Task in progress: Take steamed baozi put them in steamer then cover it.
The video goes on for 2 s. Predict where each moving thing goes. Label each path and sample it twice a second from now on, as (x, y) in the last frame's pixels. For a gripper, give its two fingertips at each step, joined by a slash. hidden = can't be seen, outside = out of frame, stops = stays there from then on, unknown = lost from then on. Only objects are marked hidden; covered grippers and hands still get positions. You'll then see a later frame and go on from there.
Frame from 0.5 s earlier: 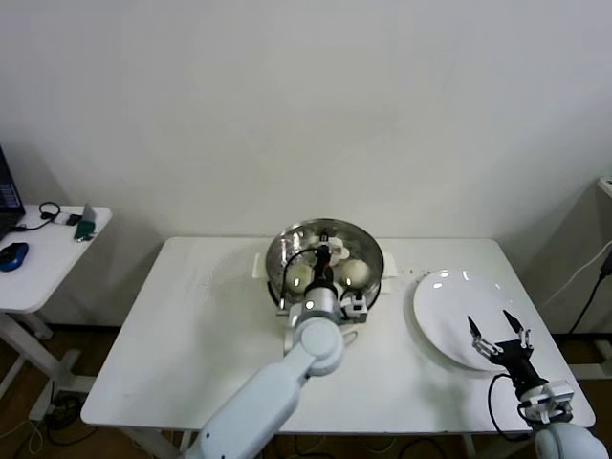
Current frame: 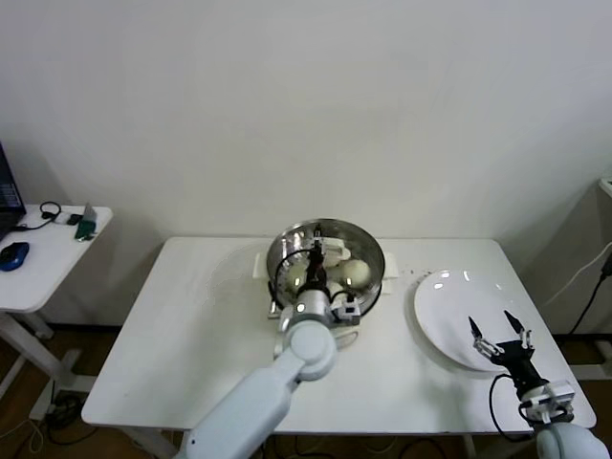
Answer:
robot's left gripper: (318, 225)/(318, 236) (306, 222)/(311, 249) (253, 239)/(273, 267) (174, 287)/(213, 303) (159, 318)/(202, 321)

